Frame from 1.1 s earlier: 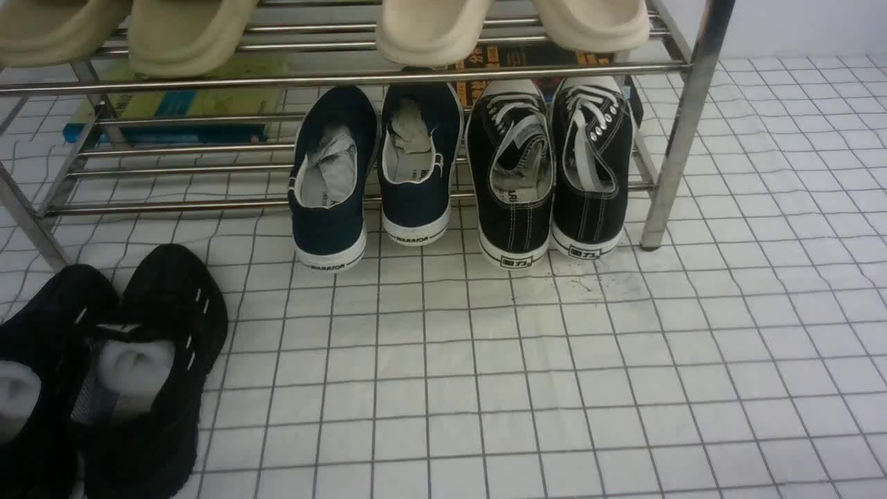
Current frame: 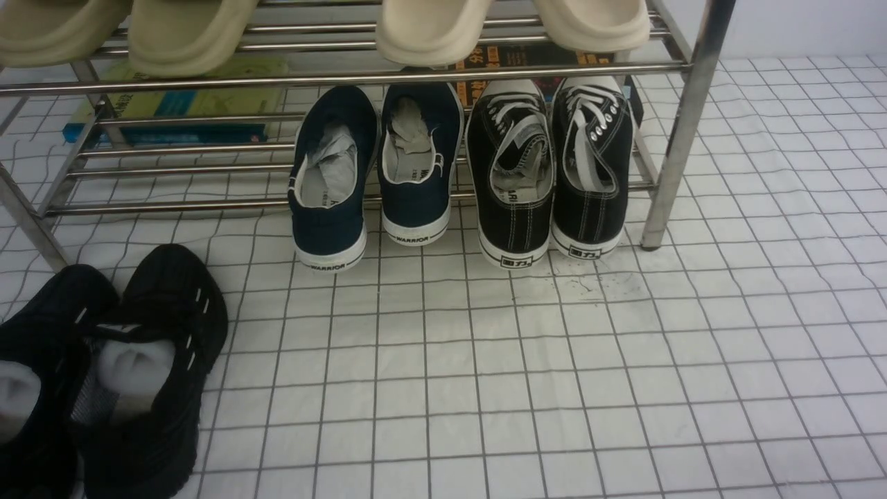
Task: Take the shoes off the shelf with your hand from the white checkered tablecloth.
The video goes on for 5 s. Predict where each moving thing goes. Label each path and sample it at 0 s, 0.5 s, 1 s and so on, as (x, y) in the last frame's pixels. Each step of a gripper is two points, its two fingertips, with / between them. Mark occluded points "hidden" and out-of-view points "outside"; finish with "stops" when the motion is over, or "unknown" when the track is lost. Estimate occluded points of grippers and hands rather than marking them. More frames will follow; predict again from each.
black lace-up canvas sneaker: (510, 168) (510, 168) (510, 168) (510, 168) (510, 168) (511, 173) (505, 232) (499, 340) (516, 347) (515, 351) (514, 353)
robot's right gripper: outside outside (860, 315)/(862, 315) (559, 278)/(570, 273) (456, 221)/(504, 201) (467, 225)/(511, 205) (475, 251)/(477, 250) (467, 438)/(471, 436) (479, 419)/(506, 406) (522, 238)/(588, 215) (553, 197)/(595, 183)

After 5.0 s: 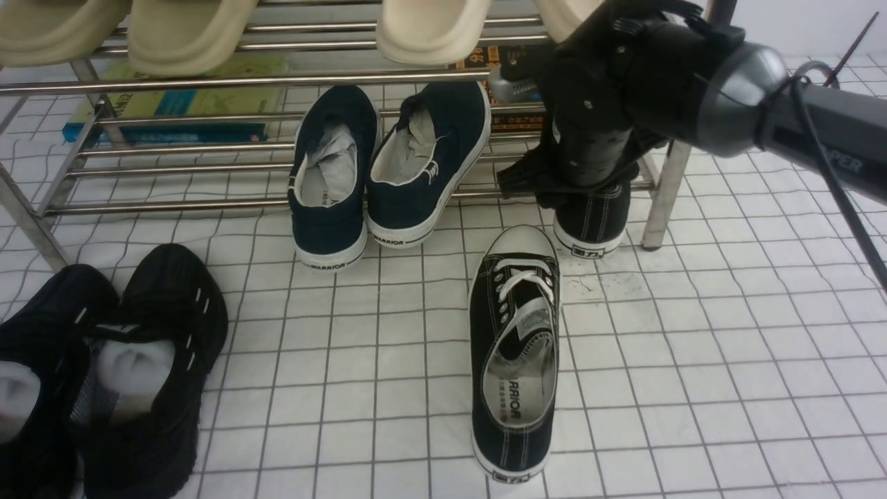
black lace-up canvas sneaker: (592, 161) (612, 198) (650, 281) (632, 343) (624, 359) stops
robot's right gripper: (553, 198)/(593, 185) (609, 215)/(611, 214) (649, 345)/(652, 345) (628, 410)/(631, 409) (579, 386)/(615, 383) (771, 279)/(771, 279) (856, 403)/(856, 402) (839, 459)/(840, 458) (840, 473)/(843, 470) outside outside

